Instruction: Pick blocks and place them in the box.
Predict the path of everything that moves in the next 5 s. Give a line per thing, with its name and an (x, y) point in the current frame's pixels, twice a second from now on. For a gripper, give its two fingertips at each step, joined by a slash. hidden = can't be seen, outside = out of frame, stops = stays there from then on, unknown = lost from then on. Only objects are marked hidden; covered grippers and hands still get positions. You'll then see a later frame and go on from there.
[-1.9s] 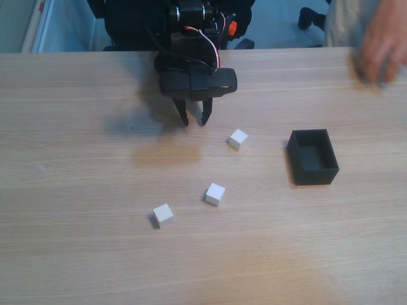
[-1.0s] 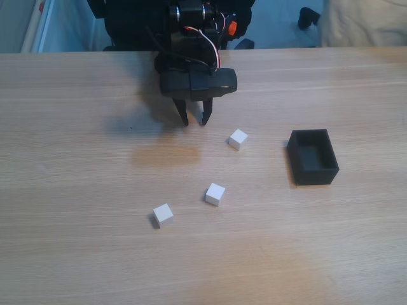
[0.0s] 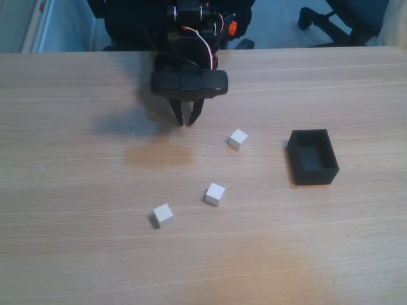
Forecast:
white cube block: (238, 139) (238, 139) (238, 139) (238, 139) (238, 139) (234, 145) (231, 151) (232, 152) (230, 152) (228, 153) (226, 153)
gripper: (185, 124)/(186, 124) (190, 124)/(190, 124) (219, 124)/(223, 123) (231, 136)/(252, 128) (226, 145)/(248, 137) (226, 149)/(238, 144) (228, 150)/(233, 148) (226, 153)/(245, 147) (227, 162)/(245, 156) (225, 165)/(234, 163) (223, 163)/(238, 159)

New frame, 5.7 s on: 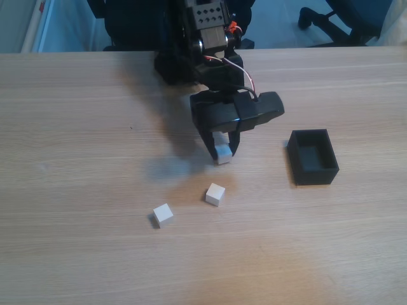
white cube block: (223, 154) (279, 136) (310, 135) (314, 157) (315, 166) stops
white cube block: (215, 194) (215, 194) (215, 194) (215, 194) (215, 194) (215, 194) (215, 194) (215, 194) (215, 191) (217, 184) (247, 175)
gripper: (220, 161)/(227, 160) (279, 146)/(286, 142) (315, 132)/(322, 128) (312, 135)/(327, 127) (229, 146)/(244, 143) (209, 170)/(228, 171) (210, 186)/(231, 188) (208, 197)/(229, 200) (207, 200)/(216, 202) (213, 189)/(221, 190) (285, 139)/(293, 138)

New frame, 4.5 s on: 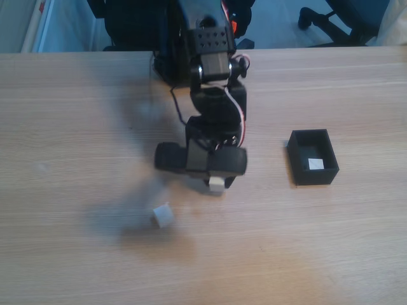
white cube block: (217, 184) (247, 175) (278, 167) (308, 158) stops
gripper: (213, 189)/(221, 190) (285, 139)/(293, 138) (322, 129)/(330, 126) (296, 134)/(312, 129) (210, 140)/(229, 136) (173, 166)/(193, 163) (157, 183)/(177, 180) (150, 200)/(170, 197) (145, 215)/(166, 211) (146, 222)/(168, 218) (153, 223)/(171, 219)

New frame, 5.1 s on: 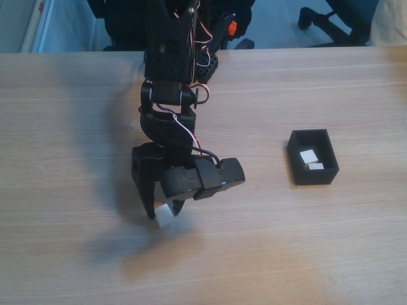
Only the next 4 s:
white cube block: (164, 215) (166, 214) (209, 174) (245, 159) (277, 153) (309, 146) stops
gripper: (154, 223)/(172, 219) (158, 222)/(166, 220) (193, 190)/(201, 188) (282, 120)/(290, 117) (307, 133)/(317, 130) (308, 137)/(320, 133) (235, 130)/(236, 130) (190, 124)/(190, 124) (187, 124)/(187, 124)

